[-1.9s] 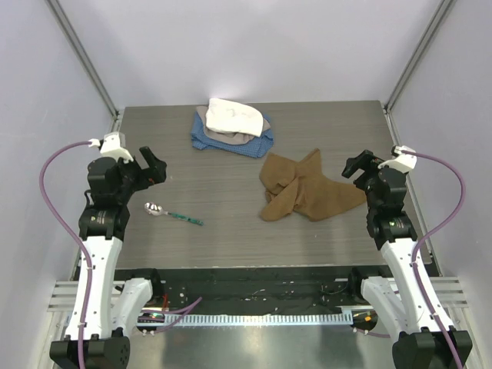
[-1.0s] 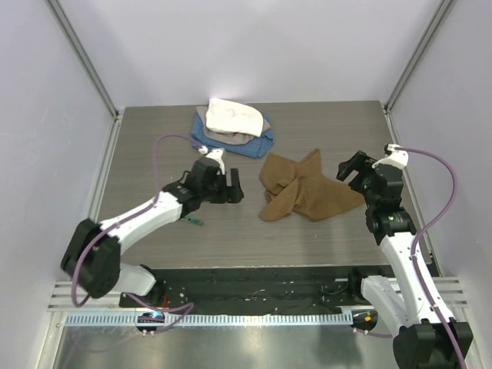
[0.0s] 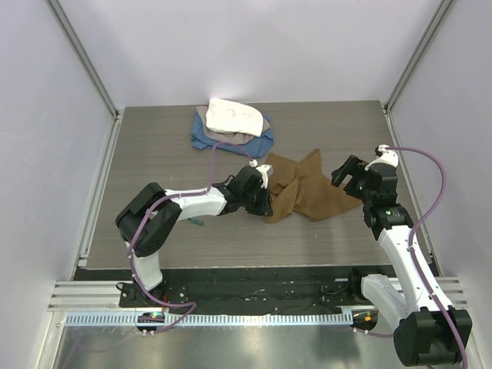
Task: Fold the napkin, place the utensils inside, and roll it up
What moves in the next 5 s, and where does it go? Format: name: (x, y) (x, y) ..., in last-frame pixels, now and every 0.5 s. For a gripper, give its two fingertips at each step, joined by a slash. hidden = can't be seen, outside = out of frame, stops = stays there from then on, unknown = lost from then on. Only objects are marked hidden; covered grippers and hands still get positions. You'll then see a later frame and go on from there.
brown cloth napkin: (309, 188) (312, 192) (313, 193) (314, 194) (314, 194) (314, 194) (314, 194) (314, 194) (314, 192) (277, 157) (265, 164)
robot's left gripper: (273, 213)/(273, 213) (317, 222)/(322, 225) (266, 192)/(286, 201) (248, 170)/(269, 175) (250, 166)/(269, 171) (254, 165)/(271, 169) (263, 169)/(274, 172) (268, 171)/(273, 173) (269, 173)/(269, 173) (212, 121)/(212, 121) (165, 127)/(165, 127)
robot's right gripper: (334, 173)/(355, 182) (336, 171)/(357, 181) (335, 179)/(355, 188) (311, 201)/(331, 208) (314, 218)/(330, 225) (313, 224)/(318, 227) (312, 223)/(317, 226) (311, 222)/(316, 224) (312, 219)/(312, 219) (331, 151)/(331, 151) (363, 133)/(363, 133)

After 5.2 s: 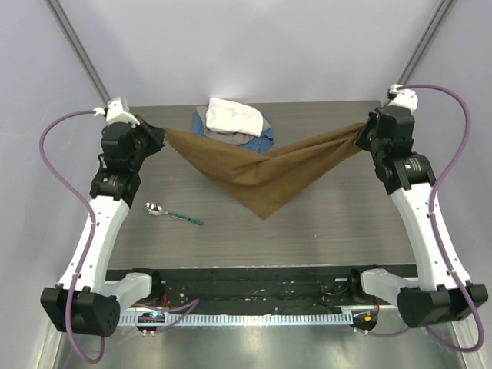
brown cloth napkin: (262, 168) (258, 171) (256, 174) (257, 174) (258, 174) (258, 174) (258, 174) (255, 174) (264, 163) (272, 120) (300, 138)
robot's left gripper: (162, 129)/(162, 129) (169, 155)/(169, 155) (175, 165)/(176, 165) (175, 169)/(175, 169) (174, 169)/(174, 169) (174, 170)/(174, 170) (174, 169)/(174, 169) (174, 169)/(174, 169) (175, 139)/(175, 139) (154, 80)/(154, 80) (198, 71)/(198, 71)
robot's right gripper: (363, 131)/(363, 131) (338, 108)/(350, 111) (286, 181)/(305, 181) (264, 221)/(280, 217) (258, 218)/(273, 214) (260, 220)/(273, 216) (262, 217)/(264, 217) (280, 190)/(280, 190) (316, 139)/(316, 139) (386, 82)/(386, 82) (376, 80)/(376, 80)

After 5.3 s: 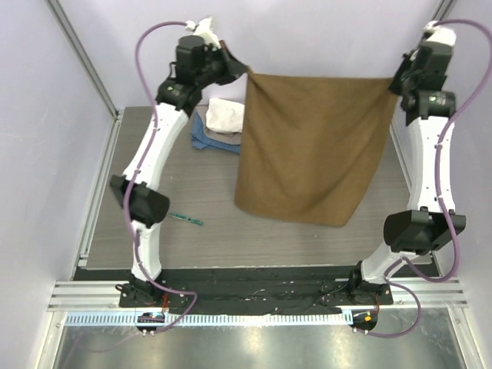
brown cloth napkin: (314, 147) (333, 131) (320, 156) (318, 162) (318, 163) (319, 163) (327, 173) (333, 182) stops
robot's left gripper: (247, 66)/(247, 66) (259, 53)/(259, 53) (229, 183)/(244, 180) (193, 152)/(220, 154) (166, 163)/(193, 160) stops
robot's right gripper: (397, 79)/(397, 79) (449, 76)/(449, 76) (368, 180)/(384, 189) (347, 166)/(362, 174) (303, 161)/(318, 167) (307, 180)/(323, 185) (318, 190)/(334, 196) (323, 203)/(339, 209) (263, 197)/(276, 194) (252, 211)/(262, 207) (250, 214)/(259, 211)

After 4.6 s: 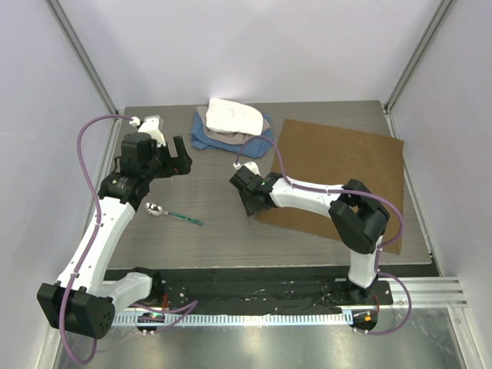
brown cloth napkin: (335, 184) (335, 184) (335, 184) (335, 184) (331, 186) (325, 190) (330, 187) (341, 178) (349, 175) (353, 173) (355, 172)
robot's right gripper: (252, 211)/(261, 207) (251, 215)/(260, 211) (253, 217)/(261, 214) (253, 218)/(261, 216) (255, 218)/(260, 217) (246, 223)/(246, 223) (280, 197)/(280, 197) (334, 167)/(334, 167) (361, 151)/(361, 151) (378, 146)/(378, 146) (384, 140)/(384, 140)

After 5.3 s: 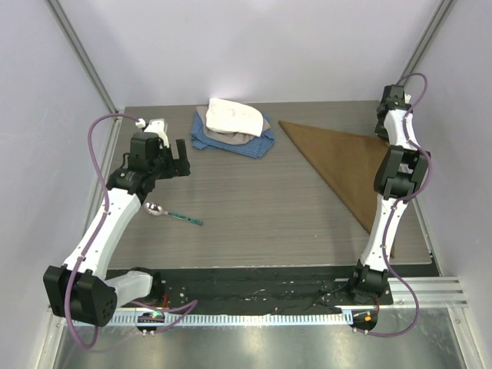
robot's left gripper: (161, 166)/(189, 164) (162, 167)/(189, 165) (162, 167)/(189, 165) (162, 168)/(189, 165) (161, 174)/(187, 167) (148, 176)/(173, 167) (143, 180)/(170, 171) (143, 183)/(169, 174) (143, 182)/(169, 174) (144, 180)/(171, 172) (147, 180)/(173, 172)
robot's right gripper: (387, 140)/(387, 140) (387, 135)/(387, 135) (391, 133)/(391, 133) (379, 132)/(391, 137) (370, 116)/(386, 122) (345, 122)/(361, 125) (385, 141)/(395, 144) (387, 145)/(394, 147) (360, 152)/(370, 155) (339, 163)/(349, 165) (332, 166)/(342, 168)

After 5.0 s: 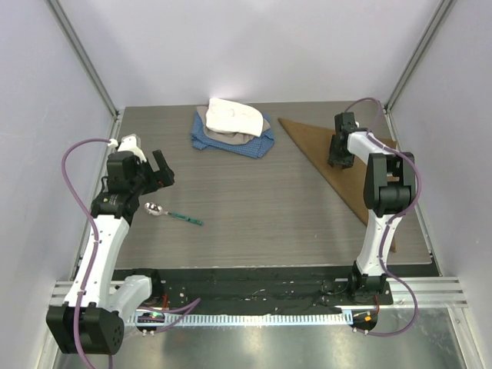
brown cloth napkin: (354, 171) (343, 171) (337, 171) stops
robot's right gripper: (332, 166)/(342, 168) (314, 164)/(323, 166) (337, 140)/(348, 143) (370, 134)/(379, 138) (367, 139)/(374, 142) (367, 142)/(372, 144) (369, 142)/(370, 143) (370, 143)/(370, 143) (375, 141)/(375, 142) (379, 147)/(380, 148) (387, 153)/(388, 153)

